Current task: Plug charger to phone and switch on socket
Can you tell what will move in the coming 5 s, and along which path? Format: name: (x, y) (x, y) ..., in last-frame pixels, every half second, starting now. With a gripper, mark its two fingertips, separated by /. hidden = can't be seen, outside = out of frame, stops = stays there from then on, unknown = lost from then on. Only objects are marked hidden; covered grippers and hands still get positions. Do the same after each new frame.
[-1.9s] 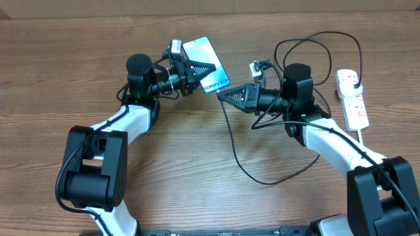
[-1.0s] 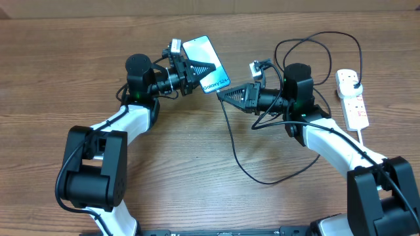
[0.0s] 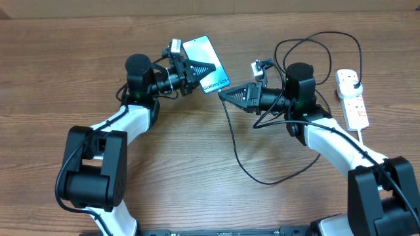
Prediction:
Galaxy smartphone: (206, 64) (206, 64) (206, 64) (206, 64) (207, 65) (207, 65) (206, 65) (206, 64) (199, 65) (177, 64) (172, 63)
robot's left gripper: (214, 67)/(214, 67) (214, 67)/(215, 67) (214, 67)/(215, 67) (214, 67)/(215, 67) (215, 68)/(215, 67) (216, 69)/(216, 68) (215, 69)/(215, 69) (215, 69)/(215, 69) (211, 69)/(211, 68) (184, 66)/(184, 66) (180, 66)/(180, 65)
robot's right gripper: (223, 95)/(223, 95) (223, 94)/(223, 94) (223, 94)/(223, 94) (223, 94)/(223, 94) (223, 95)/(223, 95) (223, 95)/(223, 95) (223, 95)/(223, 95) (223, 91)/(223, 91) (219, 90)/(223, 92) (197, 120)/(214, 115) (205, 124)/(219, 115)

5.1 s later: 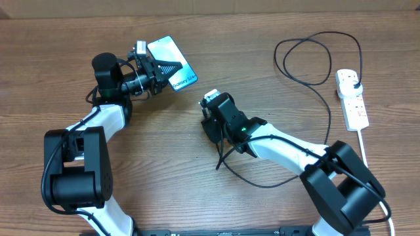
Galaxy smartphone: (173, 64) (173, 64) (173, 65) (173, 65) (174, 67) (183, 70) (194, 71) stops
robot's left gripper: (180, 66)/(180, 65) (180, 66)/(180, 65) (180, 67)/(181, 67) (180, 67)/(181, 67) (181, 69)/(181, 69) (195, 74)/(195, 74) (201, 74)/(201, 74) stops
robot's right gripper: (206, 123)/(219, 115) (205, 123)/(215, 116) (205, 121)/(212, 117) (209, 119)/(209, 119) (205, 118)/(205, 118) (210, 115)/(210, 115) (209, 119)/(209, 119) (208, 115)/(208, 115) stops

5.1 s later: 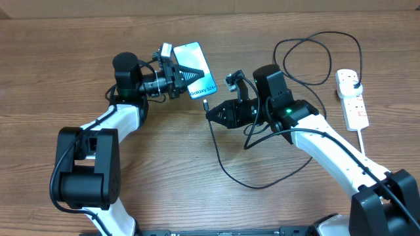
Galaxy smartphone: (195, 70) (198, 72) (198, 72) (198, 72) (198, 72) (198, 71) (198, 71) (198, 71) (198, 71) (197, 70) (181, 64)
robot's left gripper: (203, 74)/(203, 74) (205, 76)/(205, 75) (205, 76)/(205, 76) (205, 76)/(205, 76) (205, 76)/(205, 75) (205, 76)/(205, 75) (205, 75)/(205, 75) (205, 75)/(205, 75) (205, 75)/(205, 75) (205, 74)/(205, 74) (187, 67)/(187, 67)
robot's right gripper: (209, 116)/(209, 116) (209, 115)/(209, 115) (210, 114)/(210, 114) (210, 114)/(210, 114) (208, 116)/(208, 116) (210, 115)/(210, 115) (212, 113)/(212, 113) (212, 114)/(212, 114) (210, 114)/(210, 114) (210, 115)/(210, 115) (189, 128)/(210, 115)

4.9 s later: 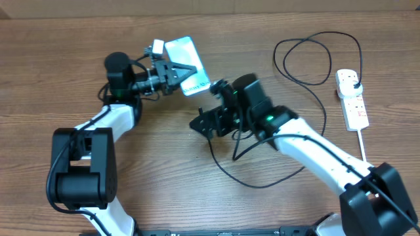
Galaxy smartphone: (188, 66) (167, 61) (167, 61) (167, 61) (167, 61) (167, 61) (167, 61) (179, 63) (182, 61) (190, 58) (194, 59)
robot's left gripper: (194, 69)/(194, 69) (175, 64)/(175, 64) (175, 64)/(175, 64) (175, 64)/(175, 64) (175, 64)/(175, 64) (175, 64)/(175, 64) (175, 64)/(175, 64) (187, 66)/(187, 66) (190, 64)/(190, 64) (197, 59)/(197, 59) (202, 62)/(202, 61)
robot's right gripper: (193, 124)/(211, 115) (194, 124)/(217, 109) (194, 123)/(214, 109) (195, 120)/(208, 112) (203, 114)/(208, 110) (205, 113)/(205, 113) (210, 119)/(210, 119) (206, 112)/(206, 112) (205, 113)/(205, 113) (212, 103)/(212, 103) (211, 101)/(211, 101)

